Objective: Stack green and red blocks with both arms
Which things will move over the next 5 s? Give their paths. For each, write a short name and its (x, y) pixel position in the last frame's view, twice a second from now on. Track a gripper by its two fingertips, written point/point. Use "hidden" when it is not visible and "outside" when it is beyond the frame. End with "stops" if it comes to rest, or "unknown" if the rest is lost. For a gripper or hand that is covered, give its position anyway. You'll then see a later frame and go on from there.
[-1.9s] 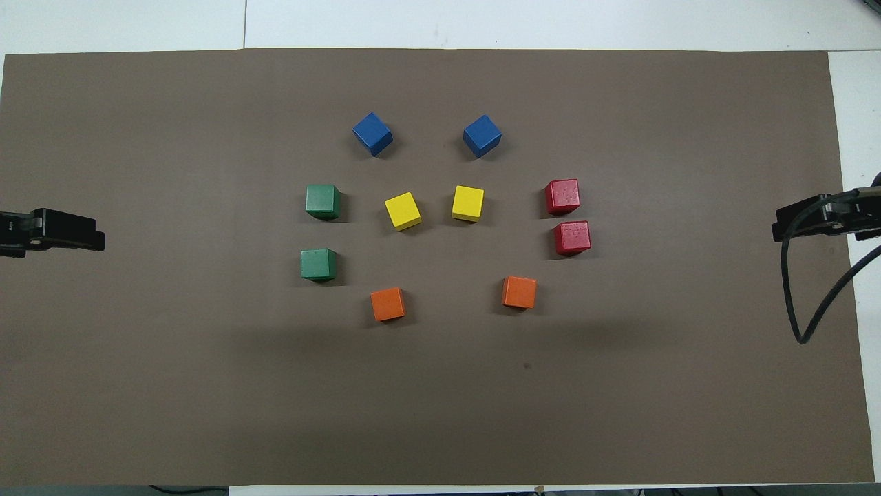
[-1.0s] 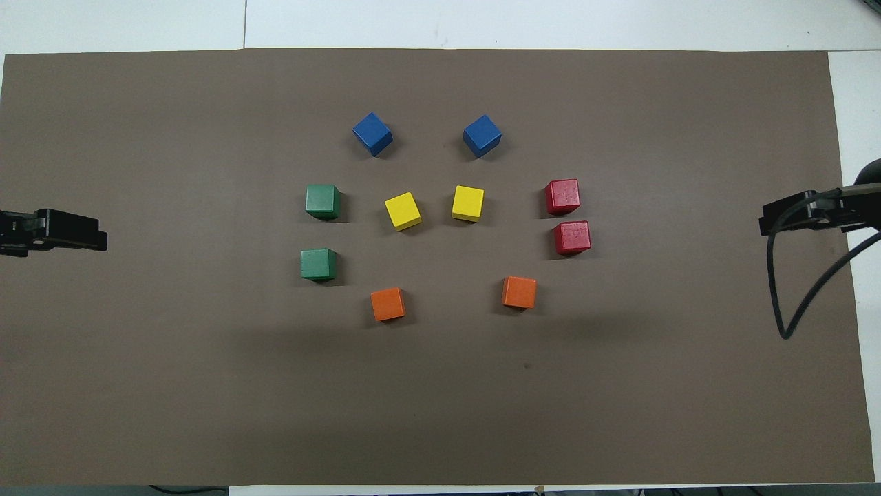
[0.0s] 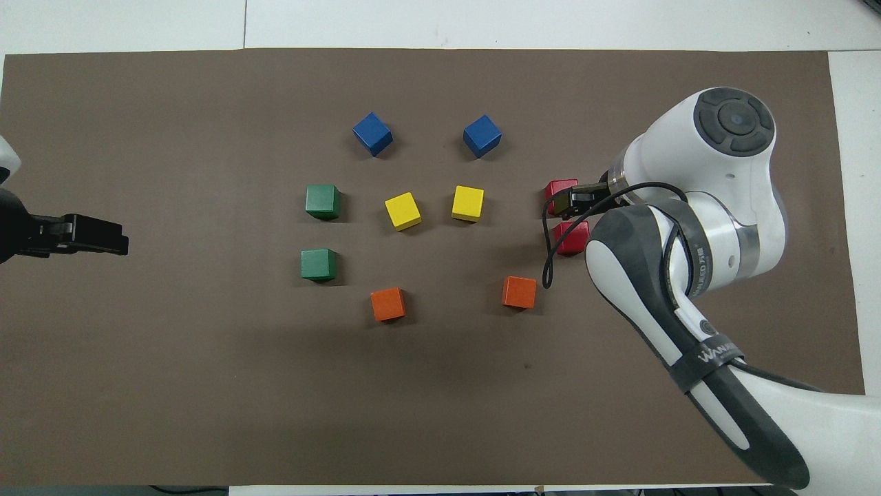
red block: (573, 238) (573, 238) (573, 238) (578, 237) (646, 216) (693, 201) (687, 202) (686, 204) (686, 204) (686, 204) hidden
green block: (318, 265) (318, 265) (318, 265) (318, 265) (318, 265) (318, 265) (318, 265) (318, 265) (319, 264) (318, 260) (222, 256)
robot's left gripper: (122, 245)/(48, 248) (200, 246)/(131, 240) (286, 265)/(230, 255) (314, 258)/(259, 260) (319, 255)/(266, 258) (331, 251)/(280, 258) (348, 256)/(300, 263) (349, 256)/(302, 263) (338, 258)/(311, 261) (327, 249)/(300, 253) (208, 234)/(175, 237)
robot's right gripper: (620, 213)/(567, 214) (614, 234)/(564, 235) (597, 239)/(548, 239) (593, 236)/(563, 236) (640, 213)/(610, 213) (712, 197)/(682, 198) (709, 196)/(681, 199) (703, 201)/(675, 204) (707, 201)/(667, 206) (724, 189)/(672, 195) (632, 183)/(577, 184)

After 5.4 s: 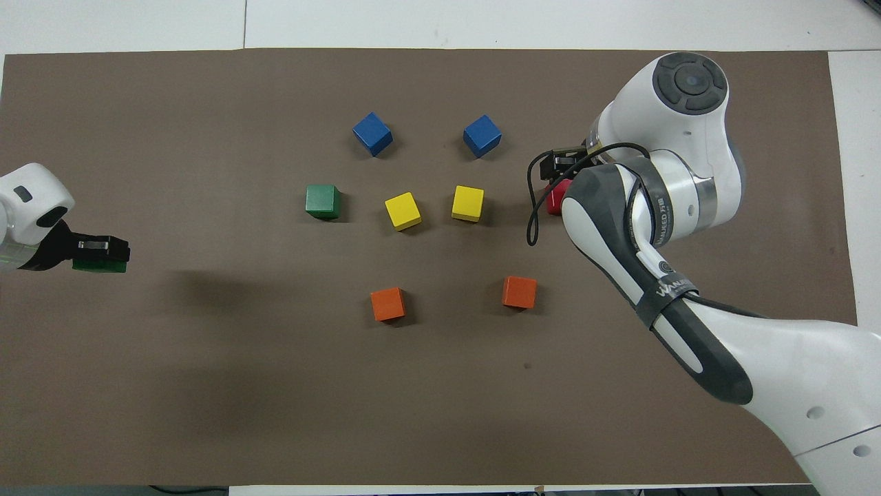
red block: (562, 196) (562, 196) (562, 196) (562, 196) hidden (716, 193) (726, 198) (707, 198) (701, 197) stops
green block: (101, 256) (122, 267) (142, 277) stops
robot's left gripper: (123, 252)/(91, 252) (150, 273)/(121, 272) (160, 273)/(132, 273) (163, 274)/(135, 274) (165, 273)/(129, 271) (144, 239)/(93, 232) (244, 182)/(188, 182) (322, 187)/(272, 182) (336, 189)/(289, 182) (343, 196)/(297, 190) (337, 200)/(308, 196)
robot's right gripper: (607, 175)/(556, 176) (597, 174)/(548, 175) (590, 180)/(543, 181) (583, 191)/(548, 192) (625, 178)/(594, 179) (761, 191)/(728, 195) (745, 187)/(714, 191) (726, 190)/(697, 193) (713, 193)/(685, 196) stops

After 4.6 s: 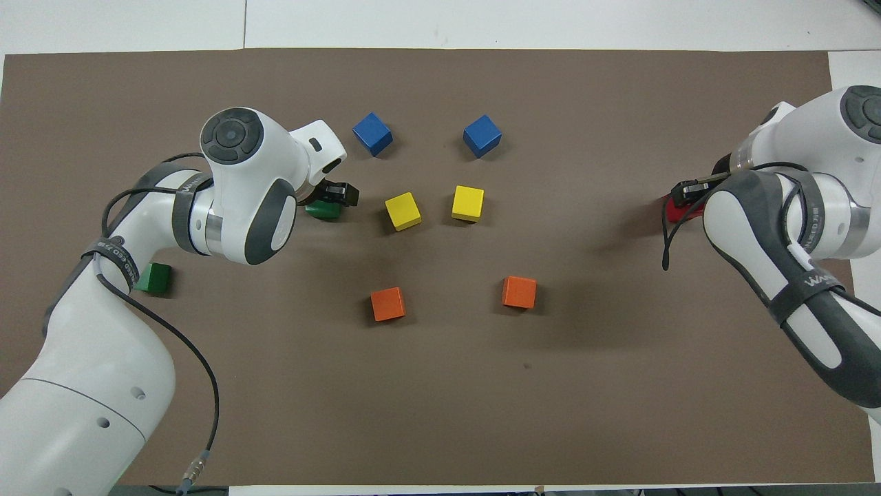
green block: (322, 201) (318, 202) (264, 197) (167, 221) (124, 254) (123, 270) stops
robot's left gripper: (344, 198)/(299, 191) (335, 200)/(308, 197) (303, 188)/(274, 185) (182, 212)/(149, 211) (140, 255)/(109, 253) (141, 269)/(111, 266) (147, 271)/(118, 268) (148, 271)/(119, 268) (144, 270)/(115, 267) (145, 268)/(116, 265) (153, 273)/(112, 268)
robot's right gripper: (707, 196)/(679, 200) (710, 196)/(682, 201) (712, 196)/(684, 201) (713, 196)/(685, 201) (714, 196)/(685, 200) (714, 195)/(686, 199) (717, 193)/(688, 197) (716, 193)/(688, 197) (714, 193)/(686, 197) (713, 192)/(685, 196) (727, 188)/(677, 196)

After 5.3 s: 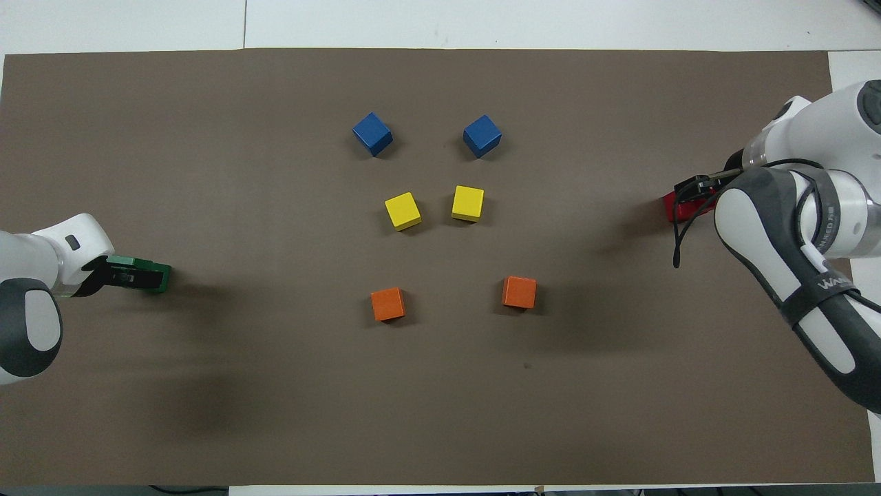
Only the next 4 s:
robot's left gripper: (156, 275)/(107, 268) (129, 251)/(76, 240) (99, 215)/(37, 219) (83, 223)/(14, 229) (66, 245)/outside (97, 233)/(25, 239) (86, 235)/(12, 241) (95, 234)/(22, 240) (87, 234)/(13, 240)
robot's right gripper: (732, 189)/(681, 196) (787, 195)/(725, 204) (834, 231)/(761, 242) stops

